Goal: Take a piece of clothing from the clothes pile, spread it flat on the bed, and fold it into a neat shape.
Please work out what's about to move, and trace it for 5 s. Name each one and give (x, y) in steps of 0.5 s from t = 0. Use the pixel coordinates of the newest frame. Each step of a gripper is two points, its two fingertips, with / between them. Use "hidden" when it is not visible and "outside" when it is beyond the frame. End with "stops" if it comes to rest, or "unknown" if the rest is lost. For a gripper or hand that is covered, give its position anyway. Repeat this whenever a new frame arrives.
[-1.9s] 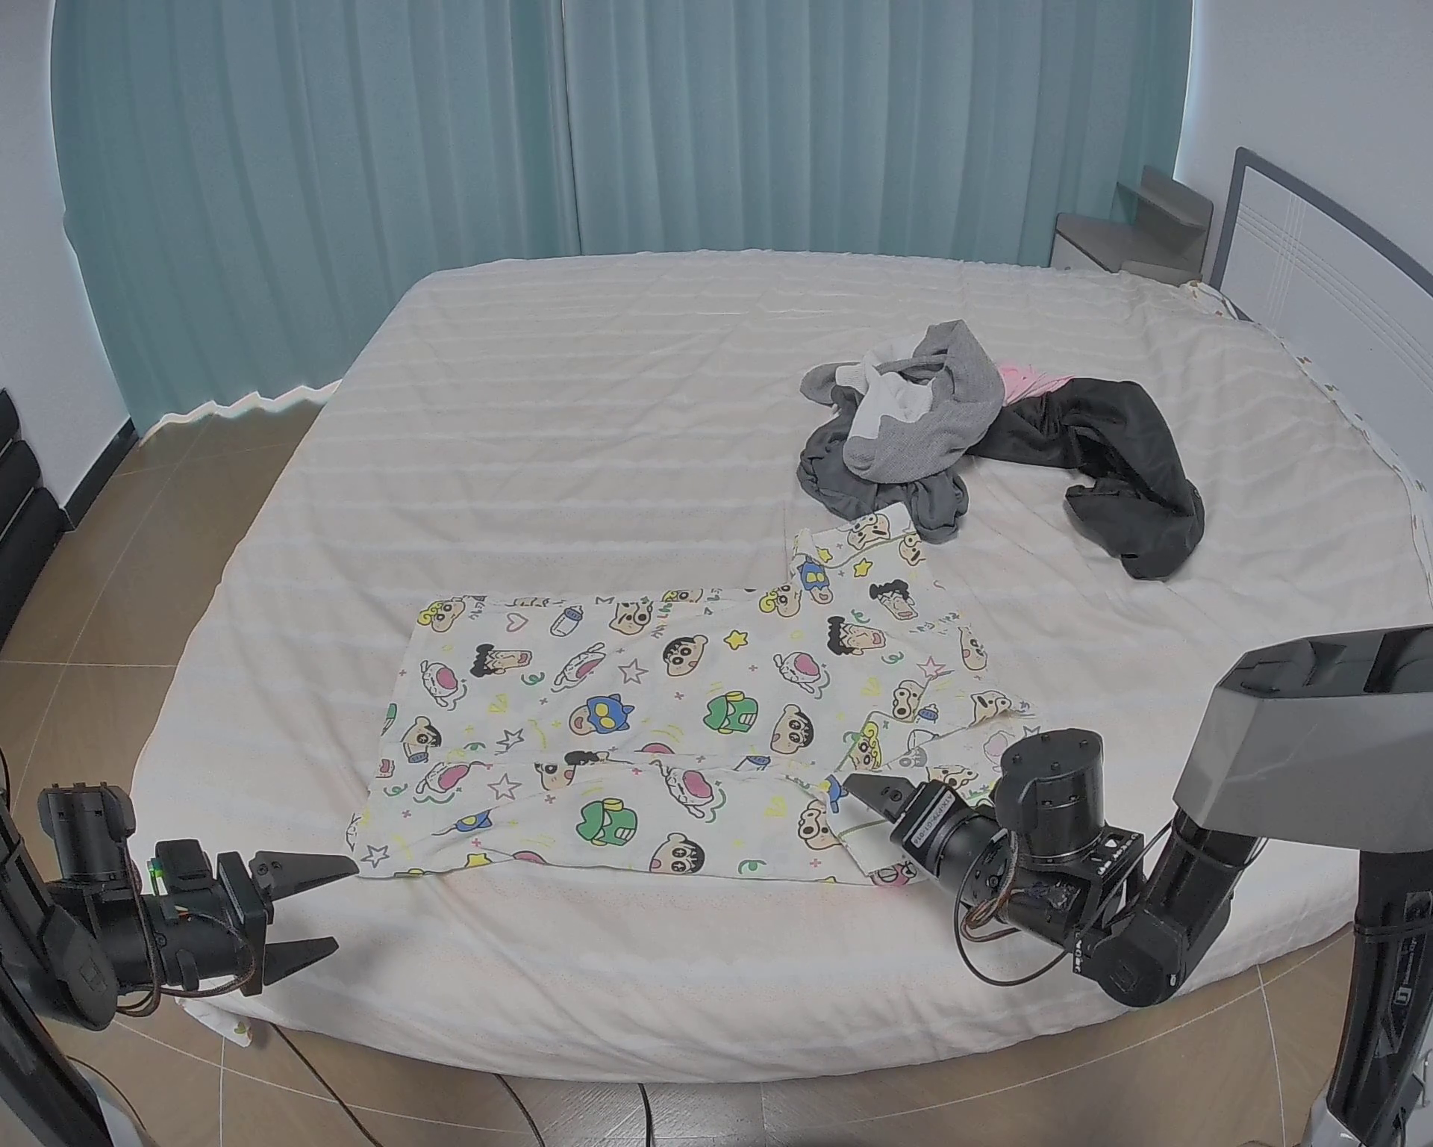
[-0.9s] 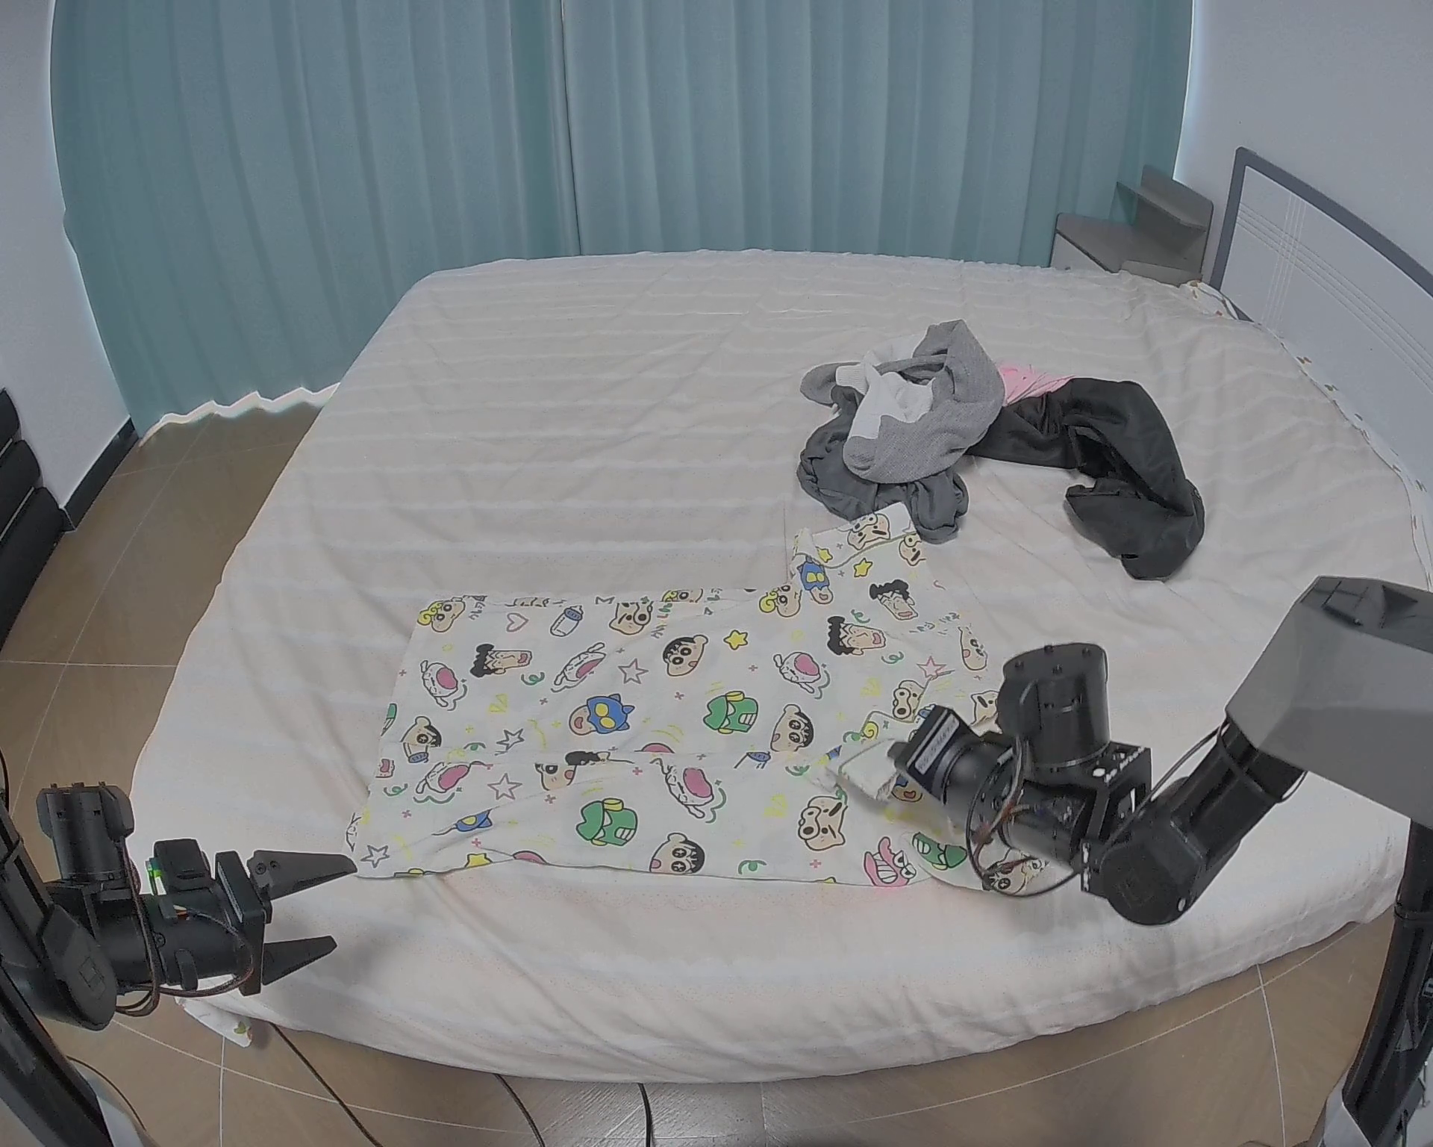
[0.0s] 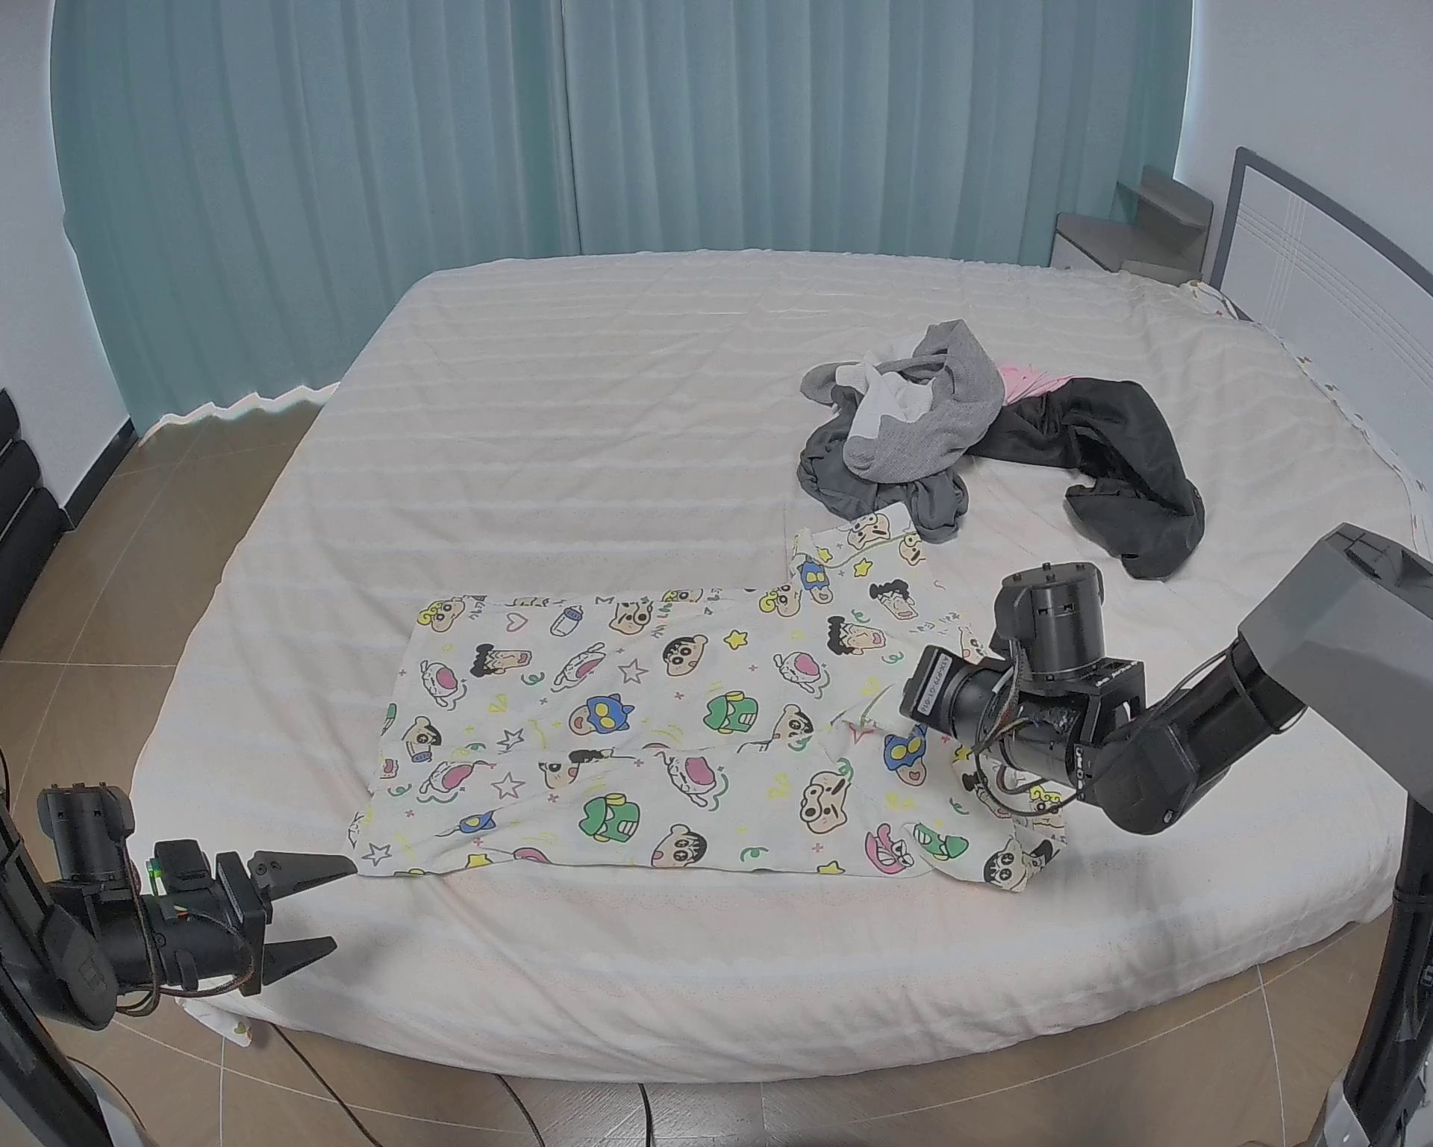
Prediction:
robot's right gripper: (909, 687)/(913, 689) (916, 793)/(920, 794) (898, 834)/(904, 836) (852, 833)/(949, 861) (896, 801)/(980, 843) (929, 827)/(1021, 854) (899, 835)/(988, 862) (907, 811)/(992, 843) (955, 823)/(1043, 853) (982, 841)/(1070, 868) (972, 841)/(1062, 866)

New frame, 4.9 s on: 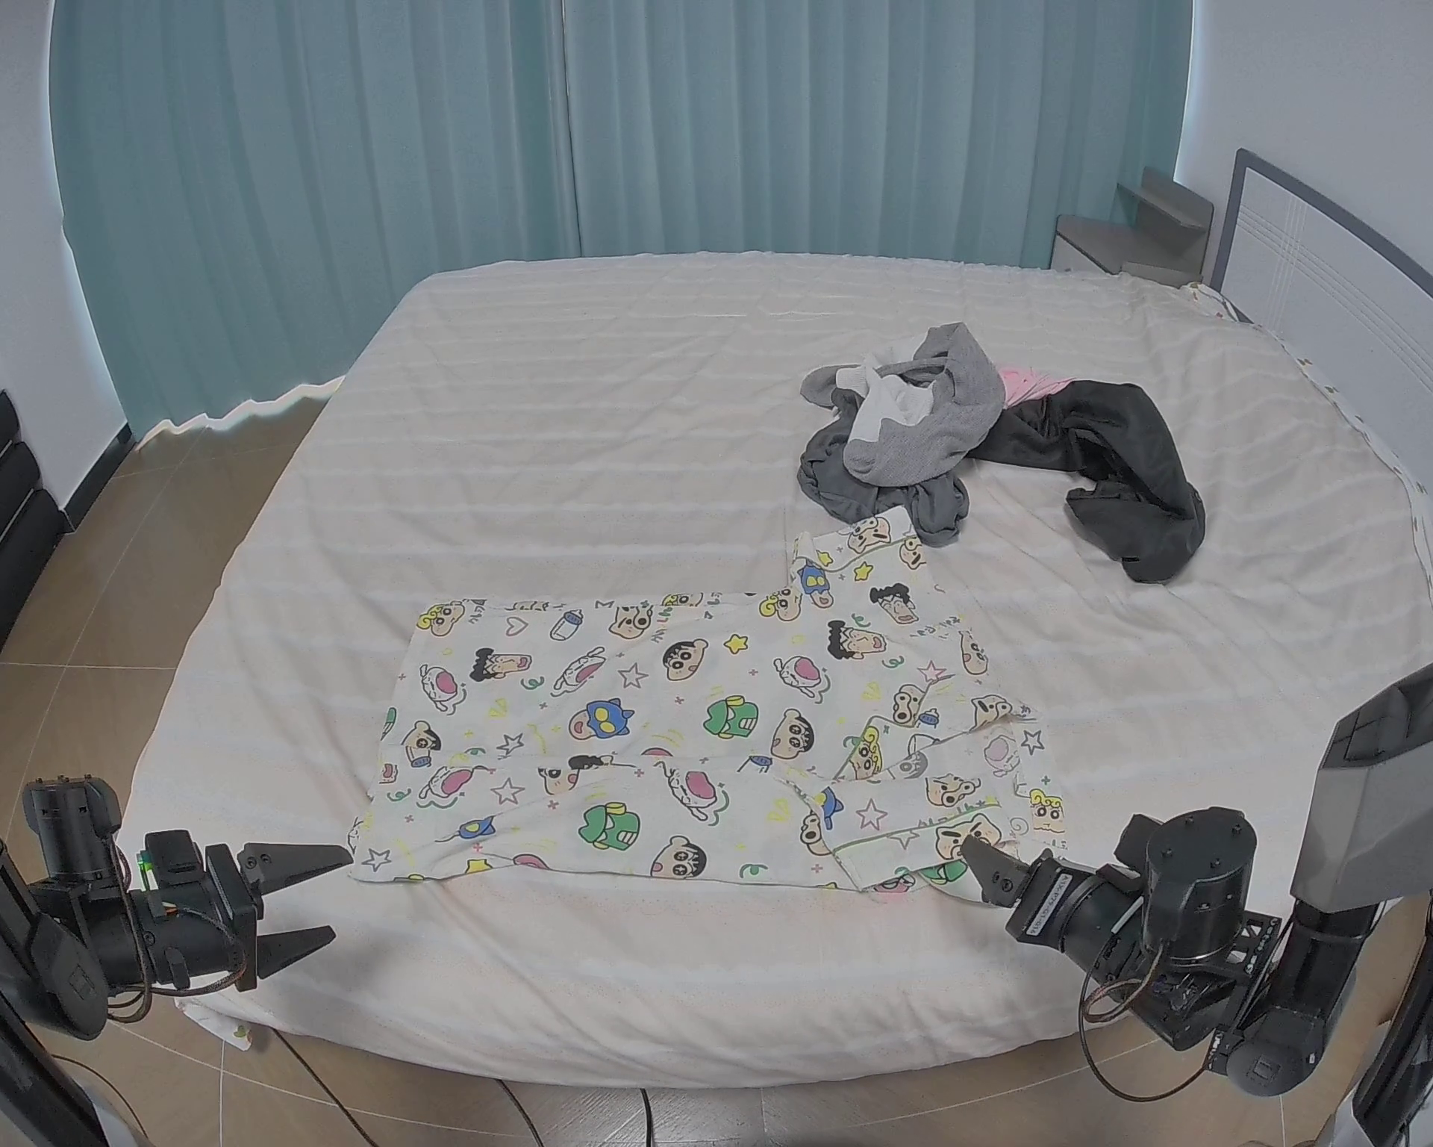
white cartoon-print shirt: (714, 730) (713, 802) (712, 852) (712, 874) (712, 892) stops
robot's left gripper: (331, 930)/(345, 855) (331, 930)/(345, 856) (329, 928)/(344, 854) (329, 926)/(344, 853) (296, 824)/(331, 764) (332, 725)/(398, 700) (384, 753)/(453, 735) (422, 753)/(426, 752) (409, 733)/(412, 732) (397, 719)/(400, 718) (396, 725)/(399, 723)
robot's right gripper: (972, 842)/(1062, 867) (972, 841)/(1062, 866) (971, 843)/(1061, 868) (969, 844)/(1059, 869) (966, 839)/(1056, 861) (959, 830)/(1046, 849) (973, 793)/(1054, 817) (946, 727)/(1024, 758) (923, 666)/(995, 694) (890, 690)/(961, 706) (905, 690)/(908, 691)

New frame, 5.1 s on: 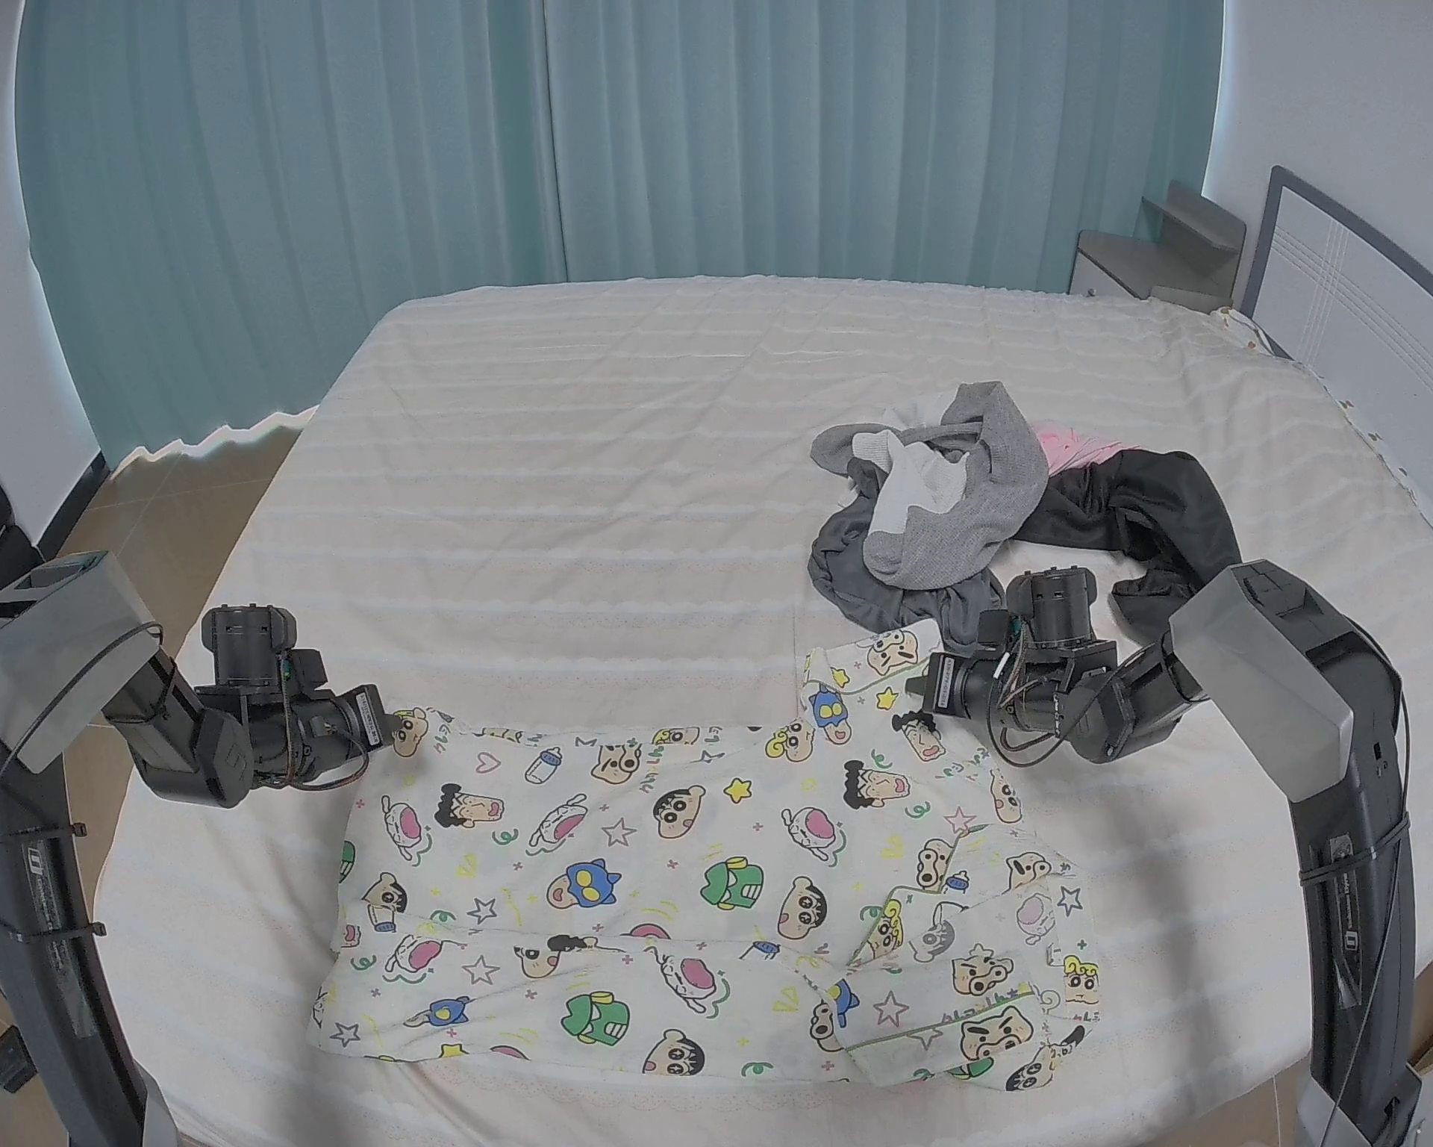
white cartoon-print shirt: (712, 889) (710, 886) (707, 884) (704, 884) (703, 899) (701, 933) (706, 949) stops
robot's left gripper: (394, 724)/(398, 723) (383, 712)/(385, 711) (369, 696)/(372, 694) (356, 695)/(359, 694) (340, 715)/(343, 714) (329, 766)/(332, 764) (338, 826)/(341, 825) (354, 884)/(357, 883) (347, 902)/(372, 894) (290, 903)/(342, 862) (303, 878)/(293, 789)
robot's right gripper: (909, 685)/(912, 685) (935, 667)/(938, 668) (945, 657)/(948, 658) (952, 668)/(954, 669) (972, 707)/(975, 708) (995, 806)/(997, 806) (997, 904)/(1000, 903) (1002, 939)/(1005, 938) (991, 960)/(1023, 945) (1025, 937)/(1079, 914) (1021, 875)/(1082, 861)

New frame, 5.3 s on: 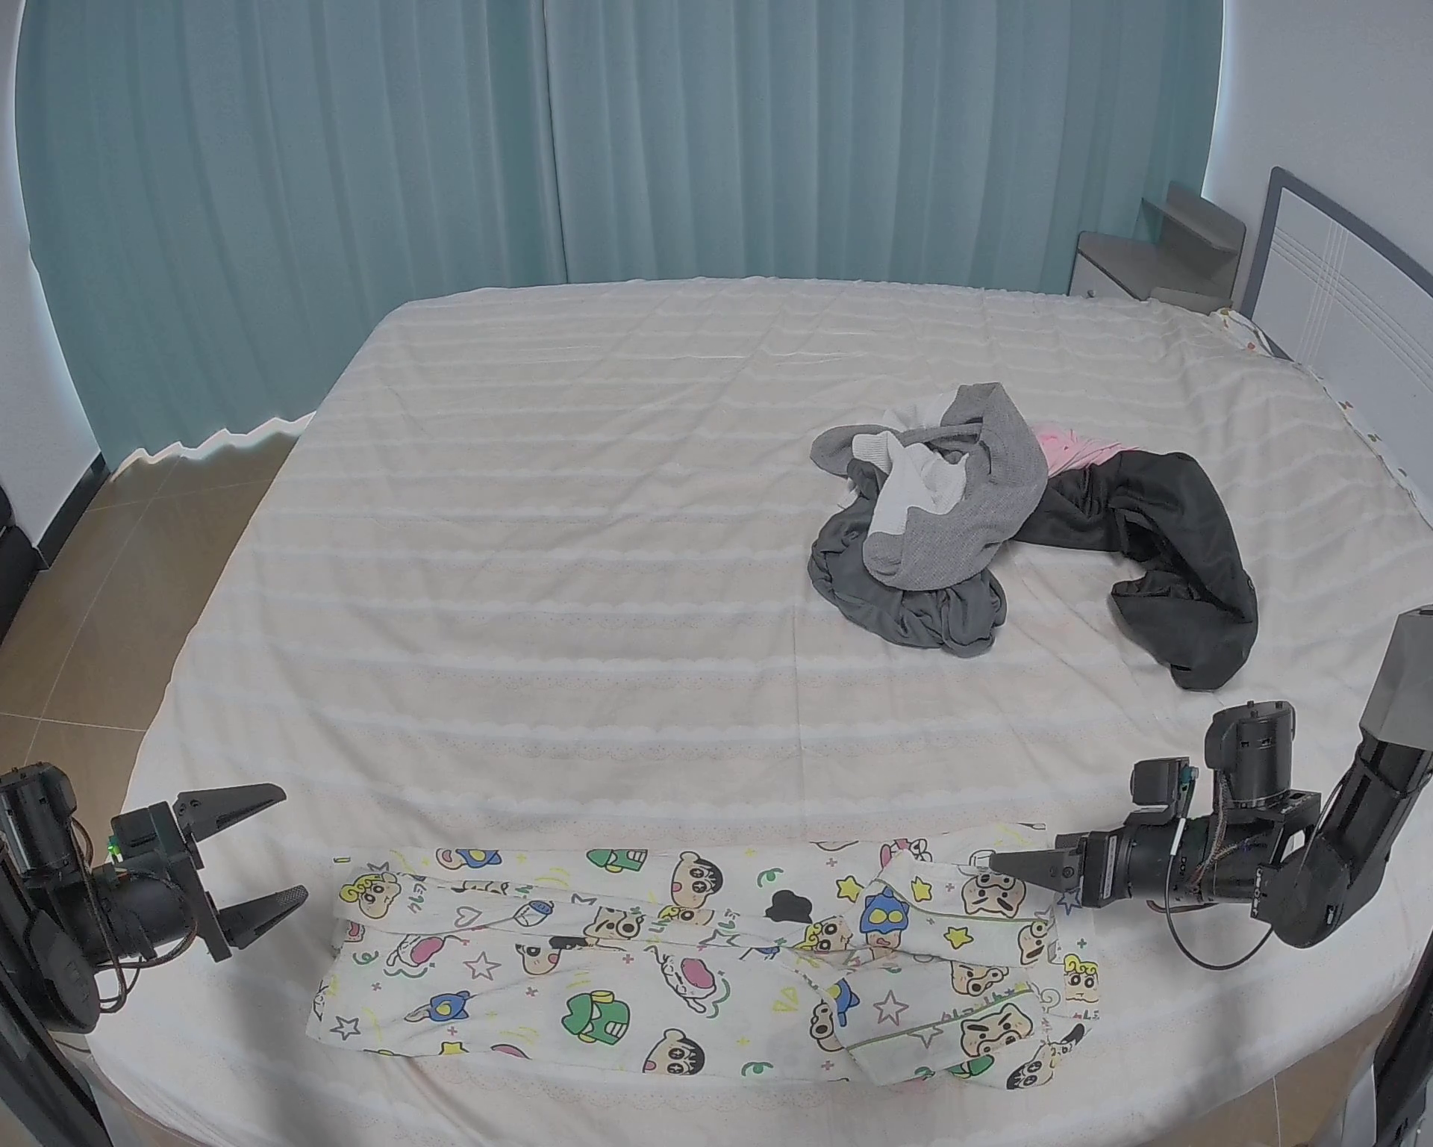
robot's left gripper: (302, 887)/(278, 793) (301, 898)/(281, 806) (301, 898)/(281, 806) (301, 898)/(281, 806) (301, 898)/(281, 806) (301, 897)/(280, 805) (301, 897)/(280, 805) (291, 882)/(281, 799) (270, 744)/(276, 672) (257, 679)/(292, 593) (285, 832)/(364, 776)
robot's right gripper: (994, 859)/(1058, 842) (984, 893)/(1049, 874) (986, 894)/(1052, 874) (1000, 901)/(1032, 891) (1016, 862)/(1020, 861) (1007, 821)/(1011, 820) (976, 819)/(1038, 803) (917, 815)/(1000, 791) (941, 884)/(1023, 866) (977, 902)/(1052, 885) (971, 919)/(1044, 903)

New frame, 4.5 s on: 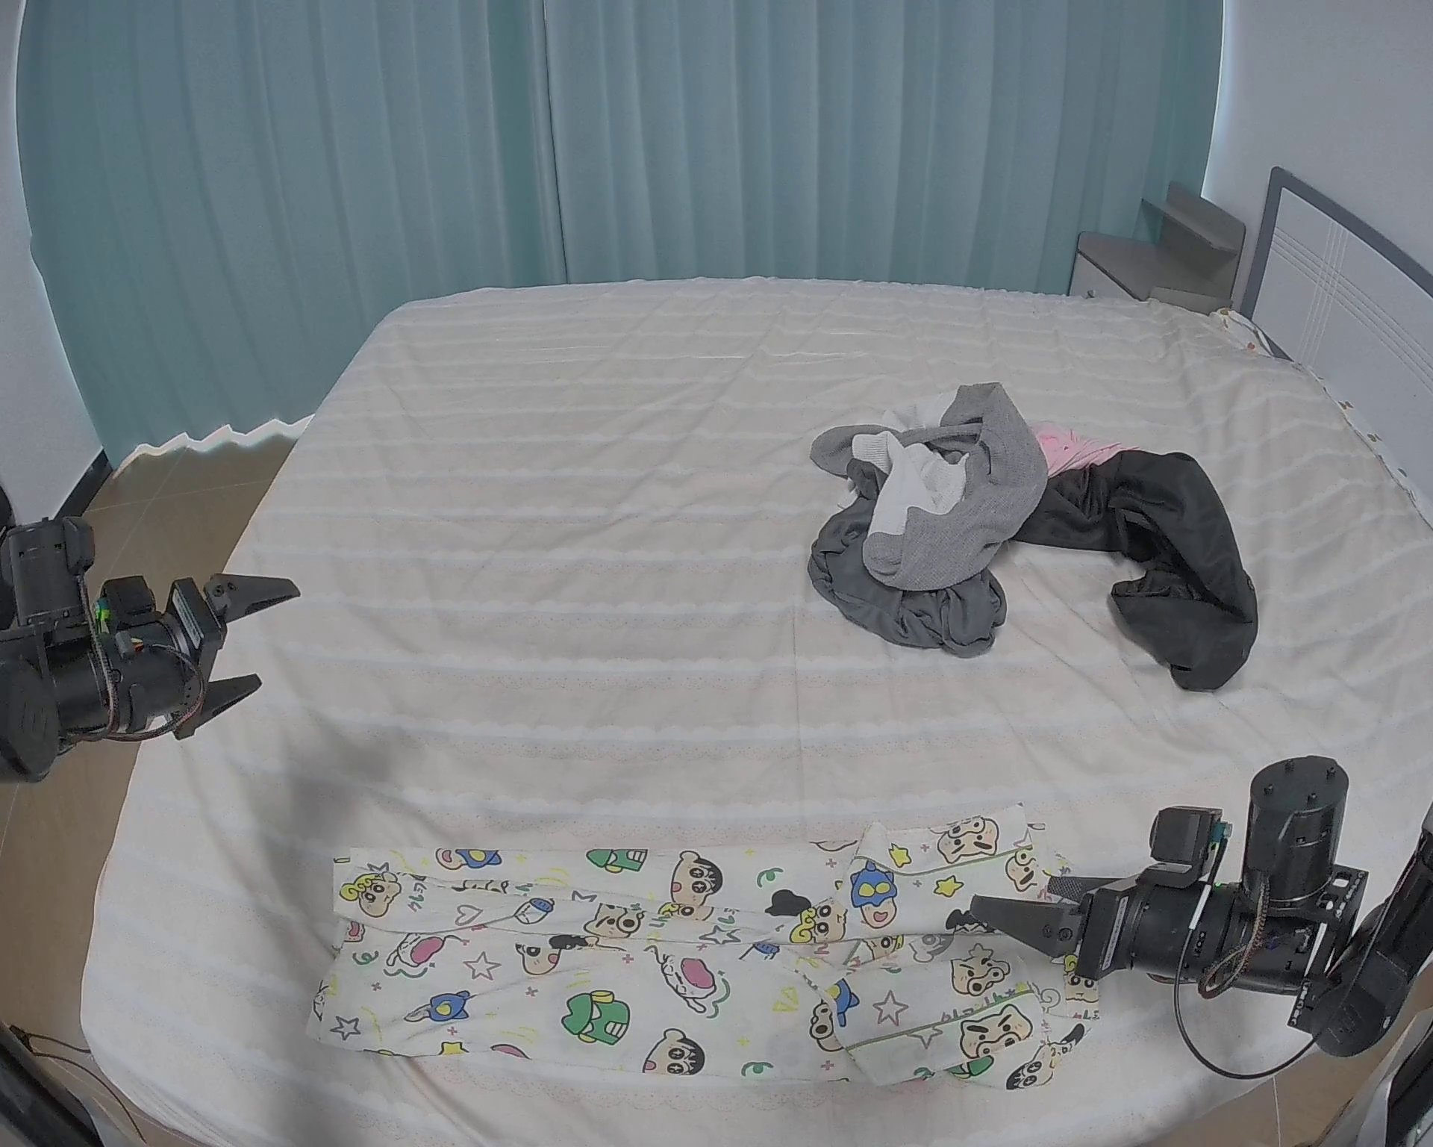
white cartoon-print shirt: (710, 952) (710, 952) (710, 952) (710, 952) (708, 950) (704, 946) (698, 940) (692, 932) stops
robot's left gripper: (257, 679)/(292, 593) (285, 832)/(364, 776) (333, 864)/(412, 814) (342, 884)/(421, 836) (381, 866)/(385, 863) (370, 824)/(374, 822) (364, 759)/(367, 757) (367, 725)/(370, 723) (361, 726)/(364, 724) stops
robot's right gripper: (977, 902)/(1052, 885) (971, 919)/(1044, 903) (963, 927)/(1038, 910) (963, 925)/(1037, 909) (964, 925)/(1037, 909) (964, 924)/(1038, 908) (964, 924)/(1038, 908) (964, 924)/(1038, 908) (940, 925)/(1010, 899) (791, 933)/(875, 901) (661, 928)/(756, 903)

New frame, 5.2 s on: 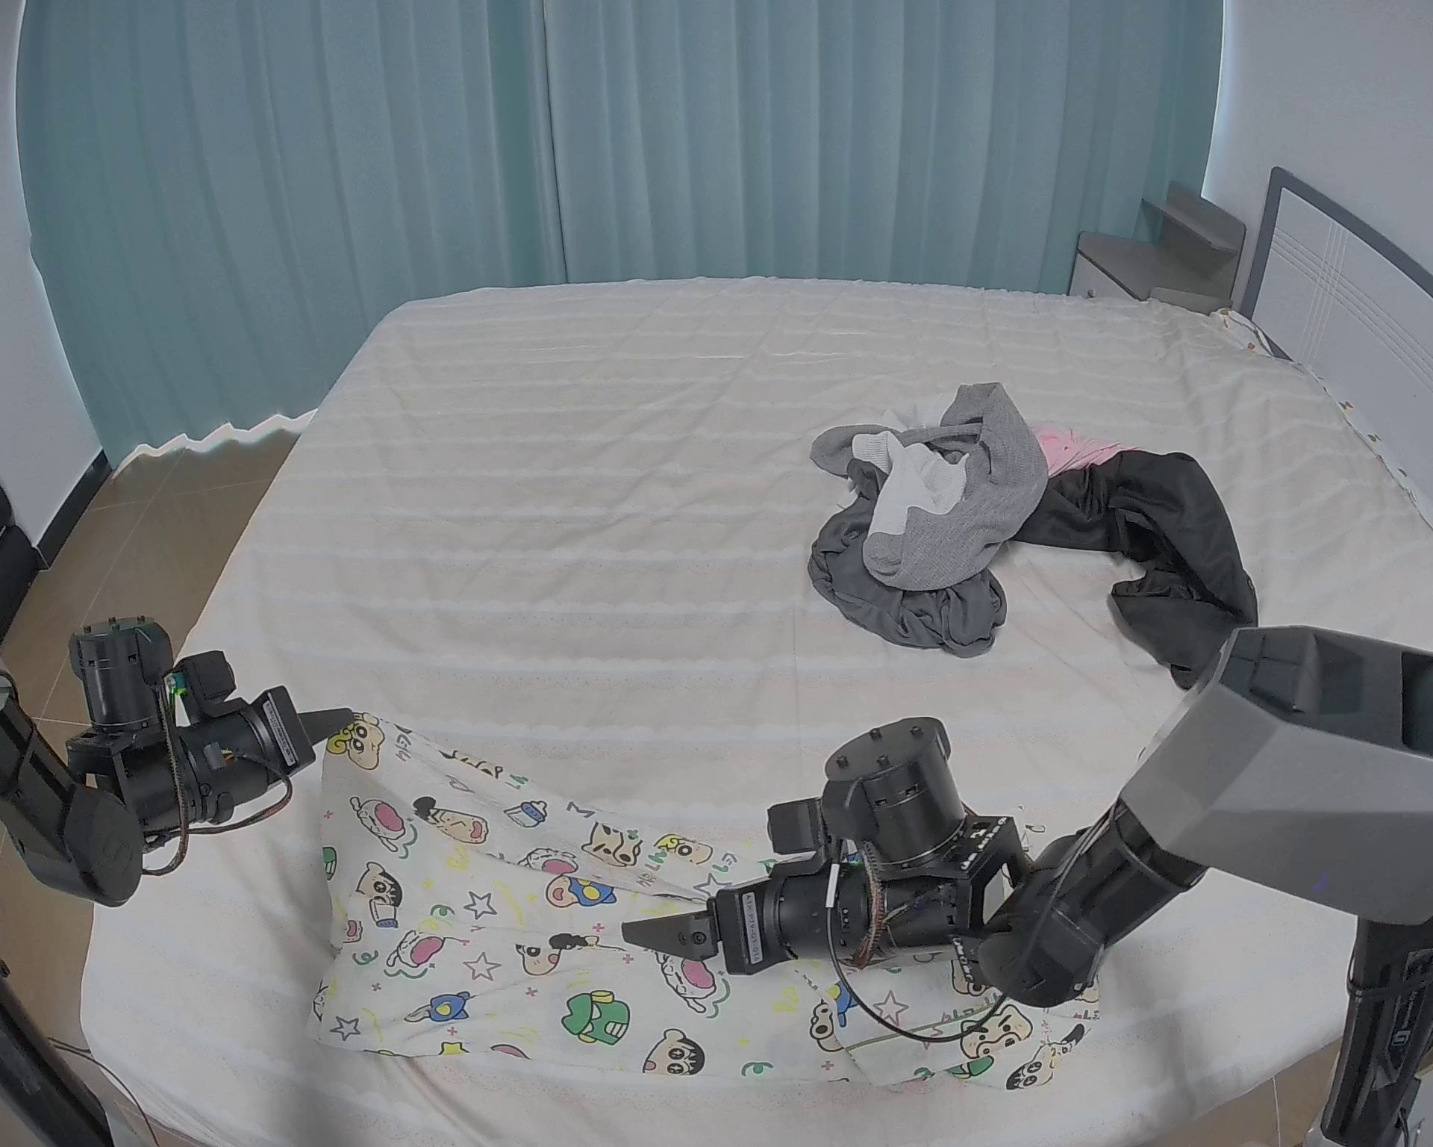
robot's left gripper: (345, 717)/(348, 715) (335, 700)/(338, 698) (328, 725)/(331, 724) (333, 751)/(336, 750) (342, 744)/(345, 743) (348, 743)/(415, 711) (362, 770)/(433, 753) (407, 785)/(410, 784) (382, 764)/(385, 763) (352, 771)/(421, 754) (388, 785)/(454, 771)
robot's right gripper: (629, 926)/(724, 902) (618, 906)/(716, 885) (638, 923)/(736, 901) (690, 961)/(789, 938) (782, 956)/(875, 931) (980, 953)/(1049, 934) (1008, 952)/(1071, 933) stops

